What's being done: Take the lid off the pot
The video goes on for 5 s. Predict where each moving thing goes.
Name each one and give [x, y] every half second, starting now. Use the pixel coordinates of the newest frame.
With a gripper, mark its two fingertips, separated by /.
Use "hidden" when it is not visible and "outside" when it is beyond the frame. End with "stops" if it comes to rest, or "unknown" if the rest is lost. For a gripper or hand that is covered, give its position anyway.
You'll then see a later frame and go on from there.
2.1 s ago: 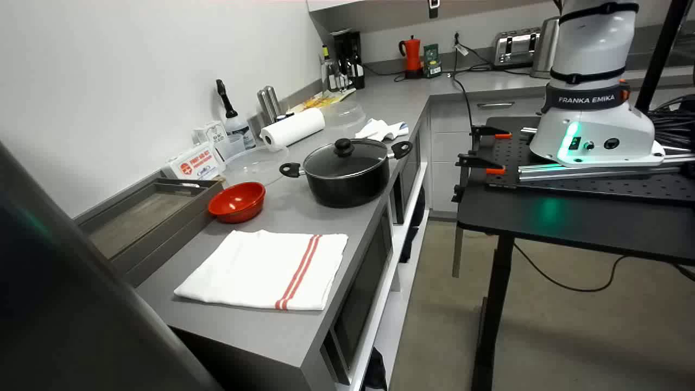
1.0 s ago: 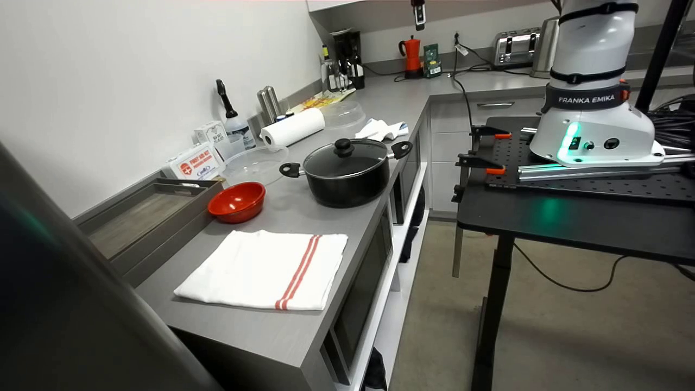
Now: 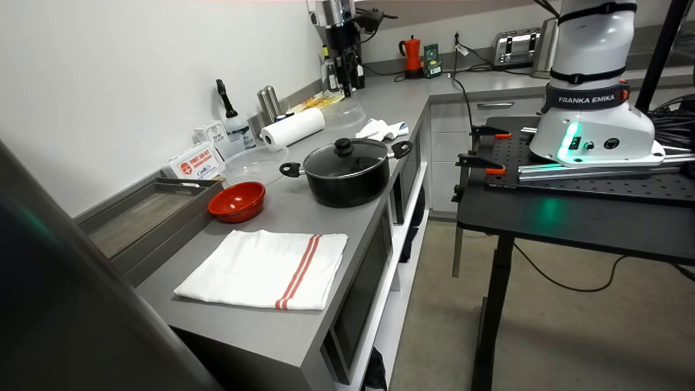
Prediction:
glass pot lid with black knob: [345, 157] [345, 157] [345, 157] [345, 157] [345, 157] [345, 157] [345, 157] [345, 157] [344, 157] [343, 154] [338, 138]
gripper: [355, 86]/[349, 97] [341, 110]/[334, 123] [335, 122]/[328, 136] [339, 126]/[332, 140] [344, 133]/[339, 147] [348, 137]/[343, 151] [348, 143]/[345, 150] [348, 141]/[344, 150] [347, 142]/[344, 150] [345, 139]/[343, 146] [340, 123]/[337, 130]

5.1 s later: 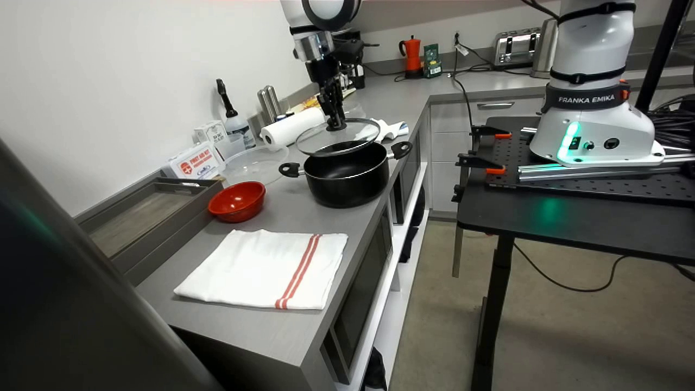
glass pot lid with black knob: [338, 136] [341, 125] [343, 114] [337, 123] [327, 133] [326, 133] [326, 136] [325, 141] [324, 145] stops
gripper: [341, 121]/[337, 128] [348, 107]/[342, 113] [349, 101]/[341, 106] [343, 112]/[335, 117] [333, 121]/[324, 126] [331, 122]/[322, 127] [332, 126]/[323, 131] [328, 129]/[319, 134] [327, 134]/[318, 139] stops

